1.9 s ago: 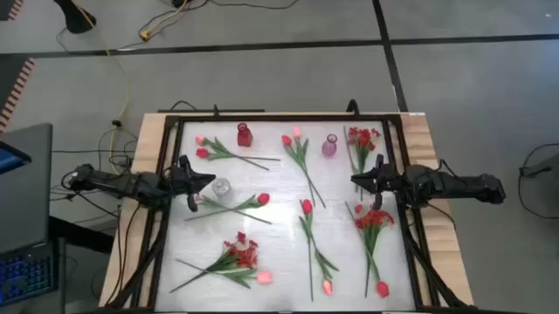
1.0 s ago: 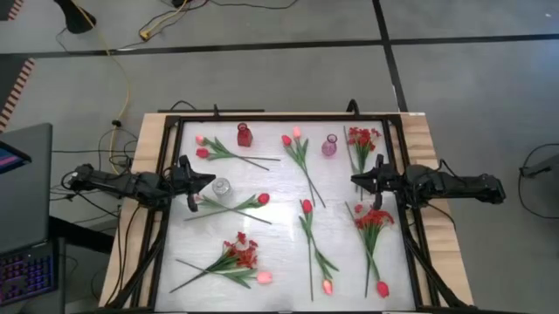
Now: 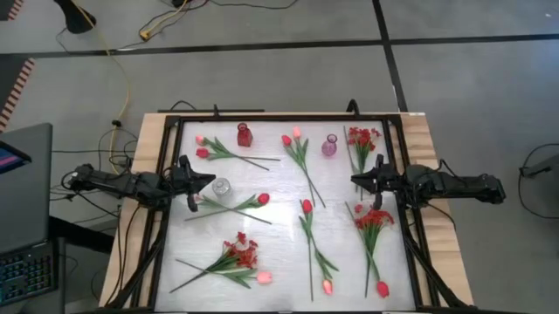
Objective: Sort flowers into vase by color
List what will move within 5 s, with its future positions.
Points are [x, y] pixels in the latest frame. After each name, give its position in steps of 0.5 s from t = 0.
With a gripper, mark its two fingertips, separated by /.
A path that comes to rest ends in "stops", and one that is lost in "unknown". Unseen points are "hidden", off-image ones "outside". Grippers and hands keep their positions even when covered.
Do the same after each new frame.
robot's left gripper: [216, 178]/[216, 178] [216, 178]/[216, 178] [215, 173]/[215, 173] [214, 178]/[214, 178] [214, 173]/[214, 177] [243, 186]/[243, 197] [251, 192]/[250, 202] [251, 191]/[251, 202] [252, 195]/[251, 206] [253, 193]/[252, 203] [250, 199]/[249, 210]
robot's right gripper: [350, 180]/[350, 178] [350, 180]/[350, 178] [350, 176]/[351, 173] [352, 177]/[352, 173] [345, 177]/[346, 170] [329, 190]/[331, 182] [327, 221]/[330, 214] [340, 243]/[345, 237] [352, 243]/[360, 238] [347, 239]/[353, 233] [316, 248]/[316, 239]

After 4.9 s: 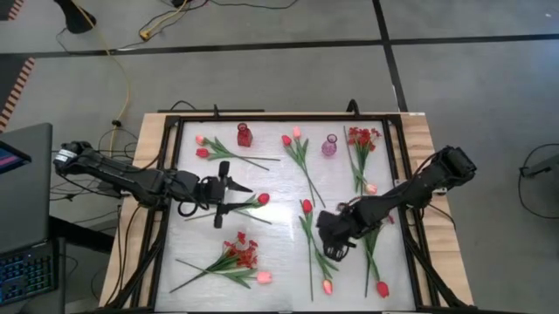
peach-pink tulip: [318, 256] [318, 256] [318, 256] [318, 256] [318, 256] [319, 256] [334, 245] [349, 233] [347, 224] [341, 208] [338, 205]
red tulip: [308, 249] [308, 249] [308, 249] [308, 249] [308, 249] [309, 249] [314, 238] [318, 227] [309, 241] [304, 230] [283, 260]
robot's left gripper: [252, 193]/[251, 204] [239, 207]/[239, 218] [239, 206]/[238, 217] stops
robot's right gripper: [327, 243]/[329, 235] [298, 249]/[294, 239] [298, 248]/[300, 240] [312, 239]/[318, 234] [312, 248]/[318, 243] [313, 249]/[319, 244] [325, 246]/[325, 245] [347, 217]/[348, 217] [347, 220]/[347, 220] [340, 202]/[340, 202] [336, 201]/[336, 201]

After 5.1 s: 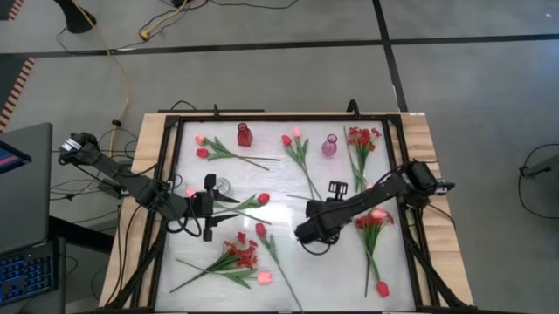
peach-pink tulip: [337, 205] [332, 200] [328, 198] [313, 201] [302, 202] [297, 202] [295, 202] [293, 202] [295, 206] [296, 203] [297, 186]
robot's left gripper: [239, 203]/[239, 214] [240, 207]/[239, 218] [242, 208]/[241, 219] [261, 208]/[260, 219] [279, 208]/[280, 217] [281, 204]/[282, 213] [280, 206]/[281, 215] [279, 210]/[279, 211] [280, 210]/[280, 210] [281, 207]/[281, 207] [279, 187]/[279, 187]
robot's right gripper: [336, 201]/[336, 201] [333, 198]/[333, 198] [328, 198]/[328, 198] [312, 201]/[312, 200] [298, 200]/[297, 200] [291, 203]/[290, 203] [286, 203]/[286, 202] [284, 203]/[284, 203] [285, 206]/[282, 203] [299, 217]/[295, 206] [316, 236]/[319, 220]

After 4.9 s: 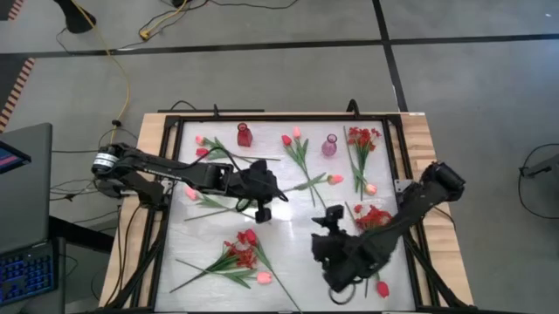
peach-pink tulip: [299, 187] [289, 186] [282, 183] [281, 178] [280, 174] [284, 175] [285, 175] [286, 176] [291, 174] [308, 162] [329, 141]
robot's left gripper: [281, 192]/[281, 192] [271, 185]/[271, 185] [269, 191]/[269, 191] [270, 186]/[270, 186] [271, 184]/[271, 184] [274, 186]/[274, 186] [274, 186]/[274, 186] [274, 187]/[274, 187] [275, 181]/[272, 192] [255, 155]/[255, 170] [238, 149]/[241, 163]
robot's right gripper: [313, 232]/[314, 217] [327, 228]/[335, 213] [305, 238]/[305, 222] [292, 196]/[291, 180] [284, 189]/[284, 172] [269, 187]/[270, 170] [269, 186]/[270, 170] [269, 181]/[270, 175] [270, 178]/[270, 177] [290, 167]/[290, 166] [318, 140]/[319, 140]

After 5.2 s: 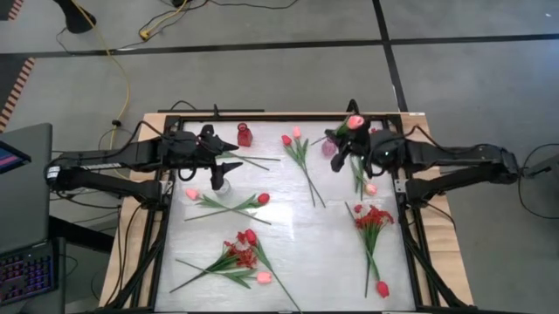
peach-pink tulip: [337, 132] [348, 117] [342, 118] [335, 119] [329, 120] stops
robot's left gripper: [238, 149]/[242, 163] [238, 147]/[242, 162] [238, 148]/[241, 162] [237, 148]/[241, 162] [237, 148]/[241, 162] [237, 149]/[241, 163] [238, 171]/[239, 186] [229, 225]/[224, 240] [208, 261]/[203, 276] [201, 259]/[197, 273] [200, 260]/[197, 269]
robot's right gripper: [325, 131]/[326, 131] [337, 118]/[338, 118] [337, 118]/[338, 117] [330, 122]/[332, 120] [329, 124]/[337, 118] [334, 144]/[343, 135] [321, 183]/[326, 171] [316, 228]/[319, 213] [306, 245]/[308, 230] stops

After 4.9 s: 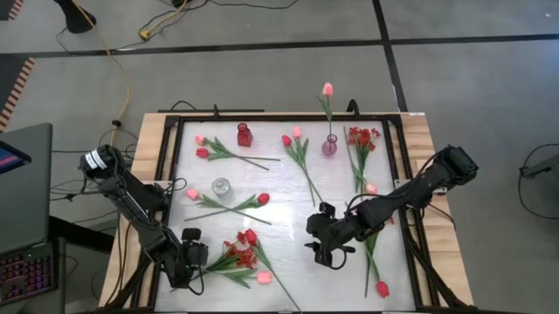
pink tulip: [225, 273] [225, 271] [232, 248] [246, 229] [270, 216] [276, 207] [279, 203] [282, 203] [312, 182] [355, 134] [354, 120]
robot's left gripper: [199, 259]/[197, 269] [199, 264]/[198, 265] [206, 259]/[206, 259] [234, 227]/[234, 227] [260, 223]/[260, 223] [264, 216]/[264, 216] [266, 211]/[266, 211] [266, 210]/[265, 216] [259, 194]/[260, 211] stops
robot's right gripper: [305, 246]/[307, 230] [304, 242]/[306, 227] [303, 239]/[306, 224] [276, 237]/[275, 219] [267, 222]/[266, 203] [265, 218]/[264, 198] [265, 210]/[265, 204] [265, 207]/[265, 205] [294, 181]/[294, 180] [336, 134]/[337, 133] [337, 119]/[337, 118]

